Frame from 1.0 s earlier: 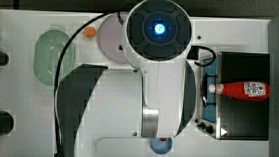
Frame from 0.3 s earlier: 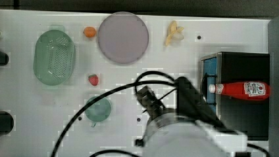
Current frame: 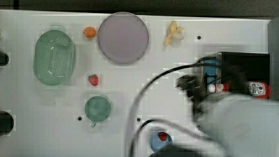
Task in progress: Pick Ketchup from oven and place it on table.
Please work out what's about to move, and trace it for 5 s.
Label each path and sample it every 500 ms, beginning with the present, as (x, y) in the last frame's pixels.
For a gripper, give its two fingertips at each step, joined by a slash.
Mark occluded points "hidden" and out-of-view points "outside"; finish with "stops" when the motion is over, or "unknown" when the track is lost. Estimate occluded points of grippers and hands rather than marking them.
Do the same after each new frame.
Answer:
red ketchup bottle: (242, 90) (242, 90) (242, 90) (242, 90) (240, 92) (242, 88) (252, 84) (242, 77) (212, 68) hidden hidden
gripper: (198, 118)/(183, 88) (243, 113)/(239, 86) (265, 115)/(265, 90) (259, 103)/(261, 80) (244, 104)/(245, 83) (245, 97)/(247, 81) (260, 92)/(262, 75) (268, 90)/(266, 68) (206, 69)/(196, 46) (139, 77)/(126, 63) (141, 93)/(130, 82)

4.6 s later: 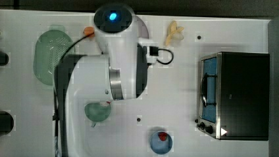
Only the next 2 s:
red ketchup bottle: (122, 87) hidden hidden (162, 97) hidden
gripper: (135, 81)/(123, 69) (148, 96)/(138, 85) (157, 96)/(146, 82) (153, 95)/(141, 80) (155, 73)/(138, 51)

